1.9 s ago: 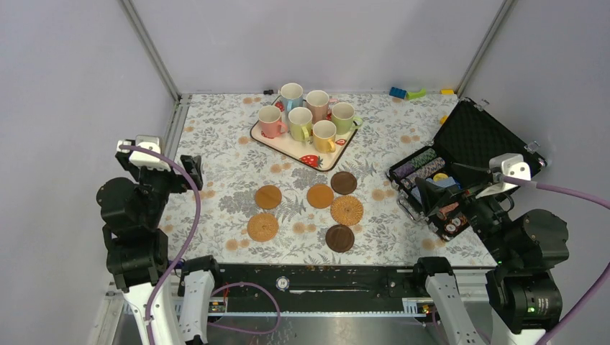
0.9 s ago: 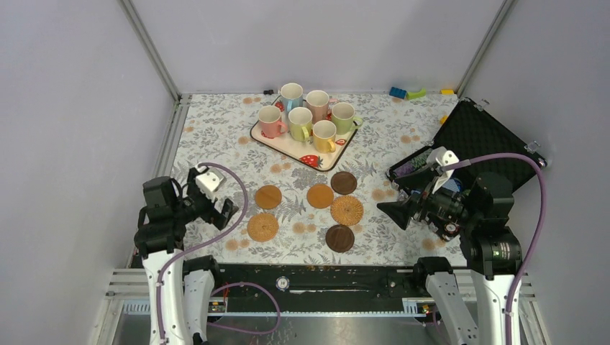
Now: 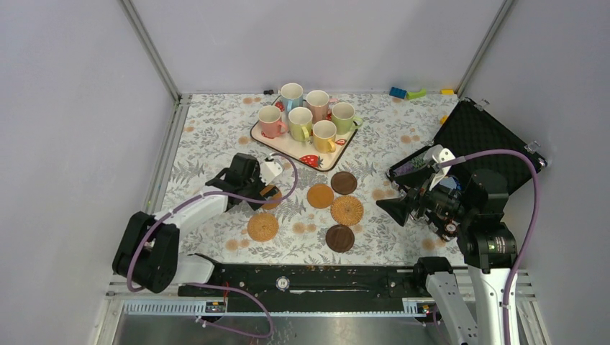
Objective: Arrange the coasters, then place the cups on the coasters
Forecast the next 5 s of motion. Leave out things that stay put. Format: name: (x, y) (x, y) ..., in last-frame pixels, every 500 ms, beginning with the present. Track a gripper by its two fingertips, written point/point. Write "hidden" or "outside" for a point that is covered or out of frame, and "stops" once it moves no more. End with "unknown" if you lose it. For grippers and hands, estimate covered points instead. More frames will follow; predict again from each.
smooth orange coaster: (268, 197) (265, 195) (239, 181) (213, 180) (198, 187) hidden (192, 191) stops
woven tan coaster: (262, 227) (262, 227) (262, 227) (262, 227) (262, 227) (262, 227) (262, 227) (259, 222) (237, 205) (226, 196) (228, 196)
robot's left gripper: (245, 177)/(261, 198) (242, 168)/(260, 187) (208, 164)/(230, 178) (178, 172)/(202, 183) (161, 181)/(187, 192) (170, 167)/(197, 179) (253, 182)/(264, 208) (256, 191)/(265, 216) (232, 173)/(246, 194) (210, 171)/(227, 191) (211, 173)/(229, 192)

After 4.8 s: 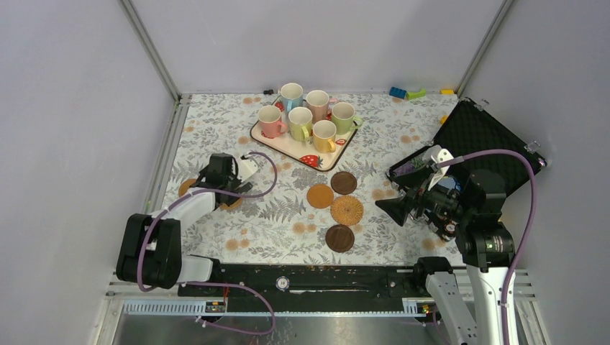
smooth orange coaster: (320, 196) (320, 196) (320, 196) (320, 196) (320, 196) (320, 196) (320, 196) (298, 191) (274, 189) (265, 190) (261, 191)
robot's left gripper: (211, 173)/(229, 192) (210, 176)/(229, 195) (208, 170)/(227, 188) (206, 173)/(225, 191) (251, 149)/(266, 173) (307, 168)/(314, 195) (313, 172)/(319, 197) (282, 166)/(292, 188) (254, 171)/(265, 190) (246, 173)/(257, 193) (244, 174)/(257, 196)
robot's right gripper: (376, 200)/(392, 179) (375, 201)/(391, 179) (375, 198)/(392, 178) (375, 197)/(392, 178) (376, 192)/(394, 174) (377, 188)/(396, 173) stops

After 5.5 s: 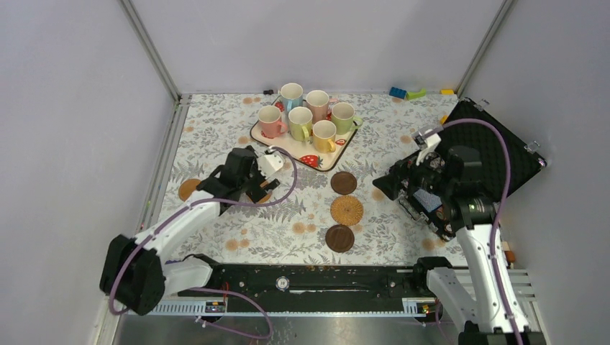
woven tan coaster: (347, 210) (347, 210) (347, 210) (347, 210) hidden hidden hidden (292, 192) stops
robot's left gripper: (245, 165)/(262, 187) (292, 179)/(299, 207) (346, 180)/(347, 209) (345, 182)/(346, 209) (303, 176)/(308, 202) (286, 168)/(294, 192) (284, 167)/(292, 191) (281, 168)/(290, 193) (293, 164)/(301, 190) (321, 165)/(327, 191) (339, 161)/(345, 187)
robot's right gripper: (373, 181)/(392, 169) (374, 181)/(395, 167) (384, 177)/(406, 166) stops

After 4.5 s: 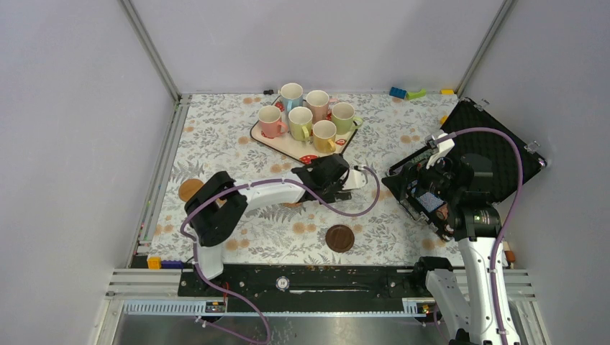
robot's left gripper: (323, 165)/(329, 191) (339, 161)/(345, 187) (338, 163)/(343, 188) (325, 172)/(329, 197) (339, 159)/(345, 183) (329, 168)/(333, 193) (319, 167)/(324, 192) (313, 164)/(320, 189) stops

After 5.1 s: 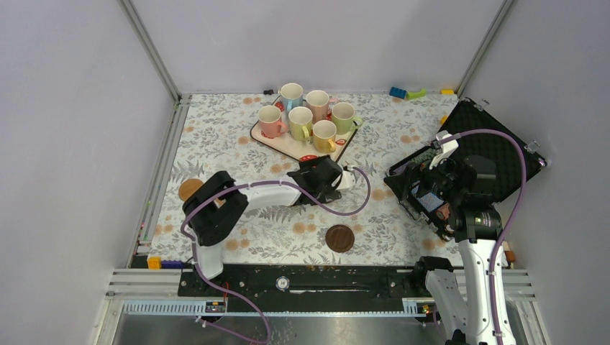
dark brown wooden coaster: (339, 238) (339, 238) (339, 238) (341, 237) (353, 218) (360, 194) hidden hidden hidden hidden hidden
robot's left gripper: (309, 166)/(317, 191) (327, 188)/(329, 216) (332, 206)/(330, 235) (342, 205)/(340, 233) (355, 179)/(358, 205) (350, 160)/(355, 185) (343, 156)/(350, 180) (338, 160)/(344, 184) (346, 167)/(351, 192) (348, 169)/(353, 194) (353, 168)/(357, 193)
robot's right gripper: (385, 178)/(407, 167) (385, 178)/(406, 167) (385, 178)/(406, 167) (385, 178)/(407, 167) (403, 165)/(431, 160) (407, 163)/(435, 160) stops

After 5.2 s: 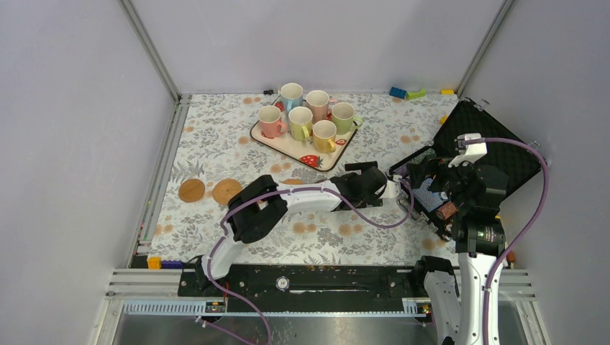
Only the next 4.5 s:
robot's left gripper: (354, 167)/(358, 193) (353, 168)/(358, 194) (355, 168)/(360, 193) (357, 169)/(362, 195) (357, 167)/(362, 193) (354, 164)/(359, 189) (359, 170)/(363, 196) (363, 169)/(367, 194) (355, 159)/(361, 184) (355, 156)/(360, 180)

